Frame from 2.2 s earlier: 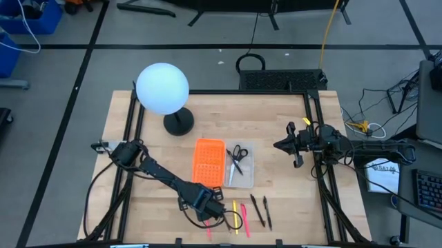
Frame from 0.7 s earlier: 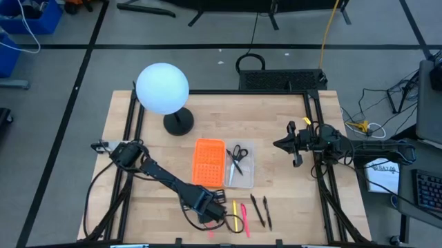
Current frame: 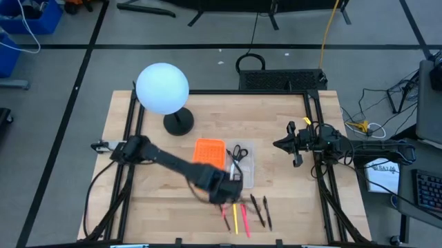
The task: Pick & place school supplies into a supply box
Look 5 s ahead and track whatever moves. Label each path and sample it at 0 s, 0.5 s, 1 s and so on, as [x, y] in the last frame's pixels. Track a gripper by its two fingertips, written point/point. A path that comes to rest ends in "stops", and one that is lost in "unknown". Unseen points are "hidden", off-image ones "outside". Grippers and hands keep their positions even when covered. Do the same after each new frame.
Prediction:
pink pen: [220, 200] [233, 170] [234, 167] [232, 164] [233, 164] [237, 165] [241, 166] stops
robot's left gripper: [226, 177]/[225, 176] [236, 147]/[235, 147] [238, 148]/[237, 148] [234, 144]/[233, 144] [235, 145]/[233, 145] [238, 145]/[234, 145] [242, 147]/[239, 147] [238, 146]/[234, 147] [231, 159]/[228, 159] [211, 187]/[210, 187] [205, 197]/[205, 197]

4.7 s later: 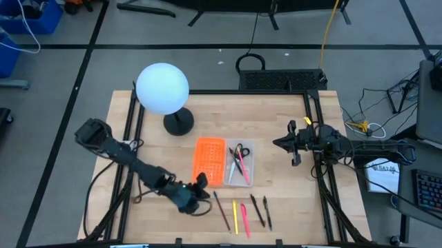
robot's left gripper: [211, 197]/[211, 198] [197, 189]/[197, 189] [176, 168]/[176, 168] [175, 165]/[175, 166] [177, 157]/[177, 157] [176, 150]/[175, 151] [178, 152]/[178, 153] stops
robot's right gripper: [272, 142]/[272, 142] [272, 143]/[272, 143] [271, 144]/[271, 144] [270, 147]/[270, 147] [263, 187]/[263, 187] [269, 216]/[269, 216] [269, 222]/[274, 219] [265, 221]/[272, 216] [273, 215]/[278, 211] [279, 212]/[282, 210] [284, 214]/[286, 211]

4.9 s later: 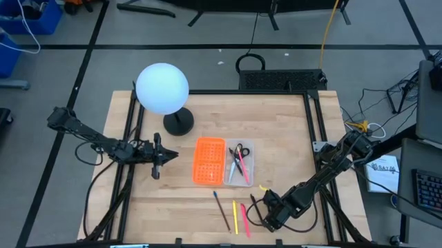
grey and black pen: hidden hidden hidden hidden [264, 216] [253, 193] [243, 174] [238, 170] [234, 166] [231, 164] [230, 164]
robot's right gripper: [283, 213]/[285, 210] [278, 214]/[280, 212] [277, 214]/[281, 210] [280, 214]/[284, 210] [285, 213]/[287, 210] [275, 211]/[276, 210] [242, 179]/[243, 178] [232, 169]/[233, 168] [235, 166]/[236, 166] [232, 167]/[237, 165] [240, 161]/[241, 157]

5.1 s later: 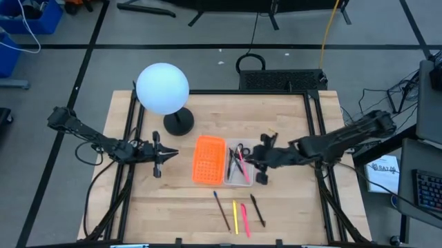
robot's left gripper: [178, 151]/[179, 153] [177, 144]/[178, 146] [177, 142]/[177, 144] [176, 139]/[177, 142] [198, 172]/[198, 173] [224, 198]/[223, 199] [222, 197]/[215, 201] [221, 190]/[214, 193] [218, 193]/[211, 196] [213, 196]/[212, 197] [212, 195]/[211, 195]
robot's right gripper: [244, 160]/[245, 158] [265, 145]/[265, 145] [270, 147]/[270, 147] stops

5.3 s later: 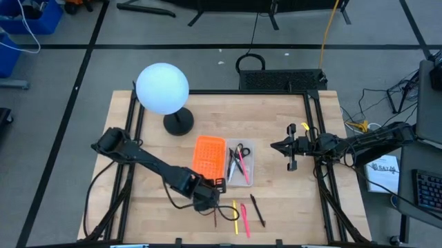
brown pencil with blue tip: [214, 206] [220, 189] [226, 173] [231, 160] stops
robot's left gripper: [214, 187]/[214, 187] [232, 162]/[232, 162] [235, 141]/[234, 141] [233, 143]/[233, 143] [236, 141]/[235, 141] [236, 142]/[234, 142] [236, 137]/[233, 137] [239, 141]/[236, 141] [226, 130]/[224, 130] [192, 149]/[192, 149] [184, 163]/[184, 164]

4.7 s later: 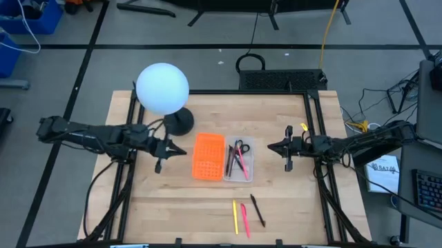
robot's left gripper: [188, 153]/[188, 153] [184, 164]/[184, 165] [183, 162]/[183, 162] [183, 158]/[183, 160] stops
robot's right gripper: [267, 145]/[267, 145] [266, 147]/[266, 147] [265, 150]/[265, 150] [266, 138]/[266, 138] [250, 153]/[250, 153] [254, 208]/[254, 208] [252, 221]/[254, 218] [256, 211]/[262, 206] [254, 214]/[260, 210] [274, 211]/[278, 208] [268, 203]/[270, 200]

